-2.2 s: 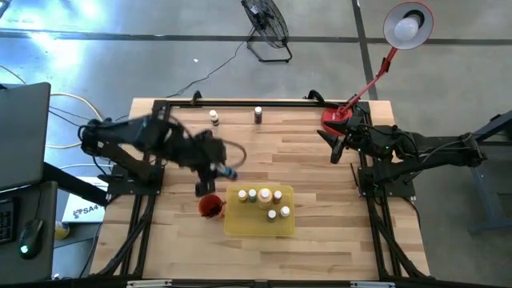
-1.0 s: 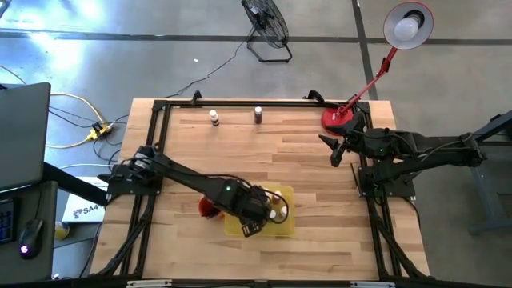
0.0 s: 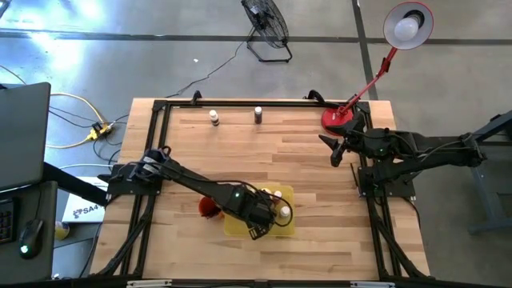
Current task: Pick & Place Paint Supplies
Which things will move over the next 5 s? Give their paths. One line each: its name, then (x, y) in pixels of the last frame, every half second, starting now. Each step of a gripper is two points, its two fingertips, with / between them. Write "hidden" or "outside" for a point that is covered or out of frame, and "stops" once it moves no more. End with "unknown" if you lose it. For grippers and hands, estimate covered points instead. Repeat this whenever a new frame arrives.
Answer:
robot's left gripper: (253, 209)/(257, 216) (250, 211)/(254, 218) (253, 210)/(258, 221) (254, 208)/(260, 219) (254, 208)/(259, 220) (255, 205)/(260, 217) (257, 206)/(262, 217) (265, 206)/(270, 217) (257, 205)/(262, 216) (262, 206)/(266, 218) (264, 208)/(268, 219)

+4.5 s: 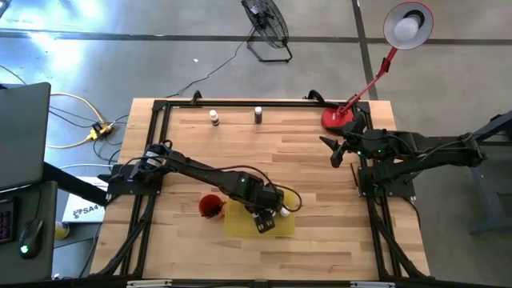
robot's left gripper: (262, 206)/(266, 218) (264, 208)/(268, 219) (263, 212)/(267, 224) (264, 207)/(269, 218) (263, 211)/(269, 220) (264, 206)/(270, 216) (248, 160)/(253, 174) (238, 116)/(245, 128) (218, 100)/(222, 104) (205, 106)/(208, 108) (200, 101)/(203, 103)

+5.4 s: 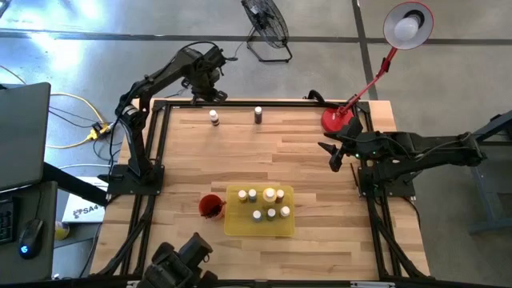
robot's left gripper: (205, 99)/(210, 101) (206, 98)/(215, 103) (207, 107)/(216, 113) (207, 107)/(216, 113) (207, 111)/(216, 117) (208, 110)/(217, 116) (208, 110)/(217, 116) (209, 110)/(218, 116) (204, 119)/(213, 124) stops

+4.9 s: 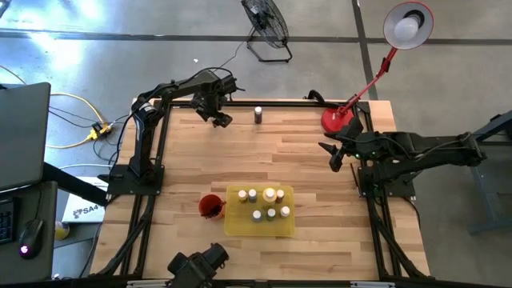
maroon paint bottle: hidden hidden (214, 118) (214, 118) (214, 118) (214, 118) (214, 118) (214, 118) (214, 118) (214, 118) (219, 108)
robot's left gripper: (206, 121)/(215, 126) (207, 120)/(215, 126) (209, 118)/(217, 124) (209, 114)/(218, 120) (208, 114)/(216, 120) (207, 114)/(215, 121) (209, 109)/(217, 115) (209, 112)/(217, 118) (210, 113)/(215, 117) (210, 113)/(215, 117) (212, 103)/(217, 108)

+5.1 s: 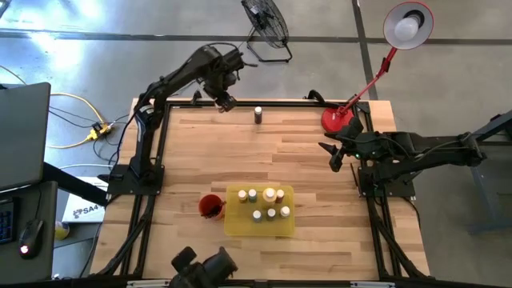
maroon paint bottle: (221, 106) (231, 135) (240, 164) (248, 187) hidden hidden hidden hidden hidden hidden hidden
robot's left gripper: (215, 101)/(219, 105) (233, 105)/(237, 110) (241, 151)/(243, 158) (236, 187)/(239, 194) (240, 211)/(243, 219) (242, 219)/(245, 227) (243, 222)/(245, 229) (247, 218)/(249, 225) (248, 221)/(250, 228) (254, 224)/(256, 232) (255, 222)/(257, 230)

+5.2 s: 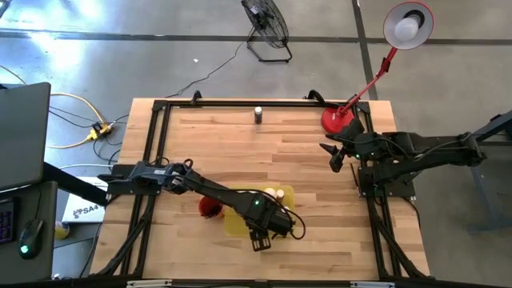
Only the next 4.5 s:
robot's left gripper: (255, 221)/(257, 231) (254, 223)/(257, 234) (258, 215)/(263, 224) (256, 214)/(262, 224) (256, 211)/(262, 221) (254, 169)/(261, 180) (236, 117)/(244, 129) (229, 94)/(238, 105) (234, 105)/(241, 117) (218, 104)/(223, 117)

